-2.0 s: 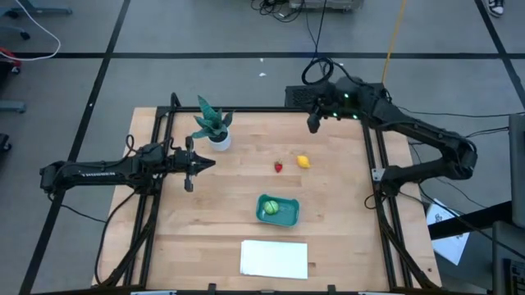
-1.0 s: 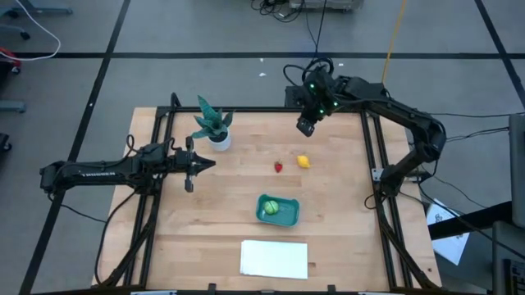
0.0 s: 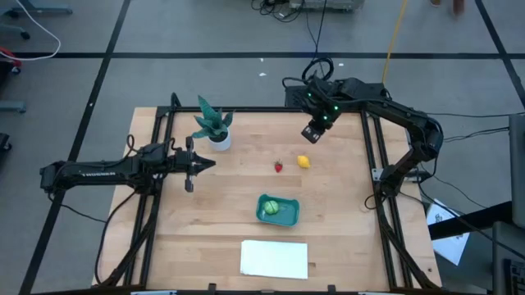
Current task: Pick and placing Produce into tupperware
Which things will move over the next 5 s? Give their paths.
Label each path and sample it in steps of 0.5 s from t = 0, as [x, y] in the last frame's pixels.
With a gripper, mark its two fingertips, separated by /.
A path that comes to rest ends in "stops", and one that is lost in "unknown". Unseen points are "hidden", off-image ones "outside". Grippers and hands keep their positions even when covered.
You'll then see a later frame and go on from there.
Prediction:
robot's right gripper: [312, 132]/[312, 132] [310, 137]/[310, 137] [308, 140]/[311, 135] [307, 142]/[313, 133] [302, 150]/[308, 140] [303, 155]/[309, 146] [303, 157]/[309, 149] [303, 161]/[309, 153] [303, 165]/[309, 157] [303, 167]/[309, 159] [295, 161]/[301, 153]

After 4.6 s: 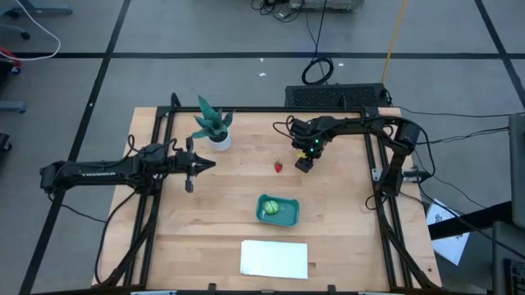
robot's right gripper: [302, 166]/[308, 158] [297, 162]/[302, 153] [299, 165]/[303, 156] [300, 165]/[304, 157] [301, 165]/[305, 157] [298, 161]/[302, 154] [295, 154]/[299, 146] [293, 150]/[297, 142] [294, 147]/[298, 138] [296, 147]/[299, 138] [294, 157]/[296, 148]

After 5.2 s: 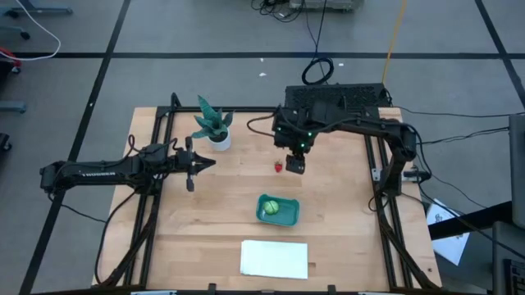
robot's right gripper: [292, 163]/[294, 154] [286, 181]/[287, 170] [282, 196]/[283, 186] [282, 204]/[283, 195] [283, 205]/[280, 196] [277, 204]/[273, 195] [282, 208]/[279, 200] stops

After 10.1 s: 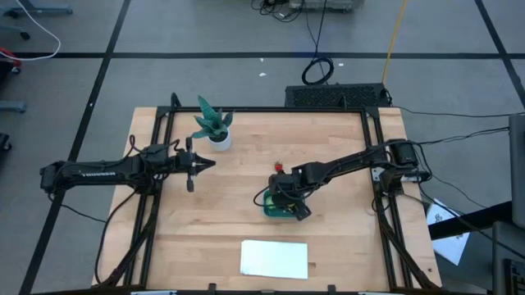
robot's right gripper: [285, 209]/[279, 197] [288, 203]/[286, 200] [287, 198]/[287, 198] [290, 195]/[290, 195] [293, 178]/[293, 178] [297, 172]/[297, 172] [306, 154]/[306, 154] [320, 145]/[320, 145] [327, 151]/[327, 151] [334, 149]/[334, 149] [331, 154]/[331, 154]

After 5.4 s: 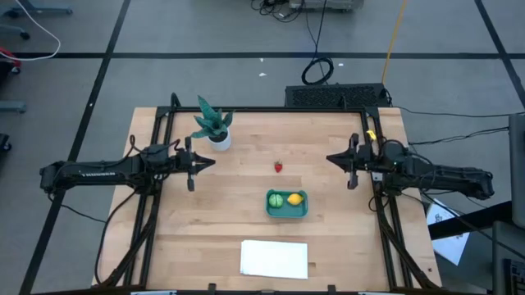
robot's left gripper: [216, 161]/[216, 163] [216, 160]/[216, 161] [214, 150]/[214, 151] [218, 140]/[218, 141] [238, 132]/[239, 134] [259, 134]/[259, 135] [274, 132]/[274, 134] [278, 140]/[278, 141] [277, 150]/[276, 151] [285, 137]/[284, 138] [283, 136]/[283, 138]

